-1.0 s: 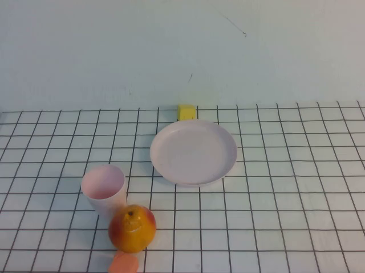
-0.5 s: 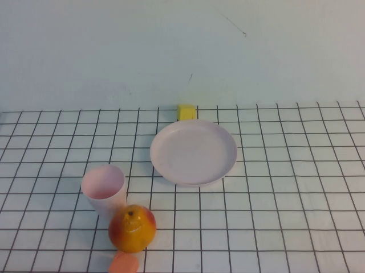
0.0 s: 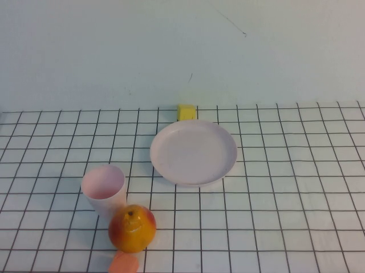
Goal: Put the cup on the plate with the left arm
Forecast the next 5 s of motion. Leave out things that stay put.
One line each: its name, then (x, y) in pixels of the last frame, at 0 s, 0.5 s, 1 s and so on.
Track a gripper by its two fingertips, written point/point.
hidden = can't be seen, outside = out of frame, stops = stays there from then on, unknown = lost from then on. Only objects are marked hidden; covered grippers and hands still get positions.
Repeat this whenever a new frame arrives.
pink cup: (105, 191) (105, 191) (105, 191) (105, 191) (105, 191) (105, 191) (108, 186) (126, 162) (144, 137) (177, 135) (196, 140)
robot's left gripper: outside outside outside outside outside outside (39, 118)/(71, 119) (91, 139)/(115, 143) (117, 135)/(118, 135) (187, 89)/(188, 89) (183, 103)/(197, 107)

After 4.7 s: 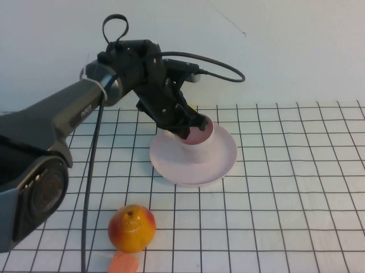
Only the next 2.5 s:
robot's left gripper: (191, 103)/(192, 103) (158, 71)/(185, 83) outside outside outside outside

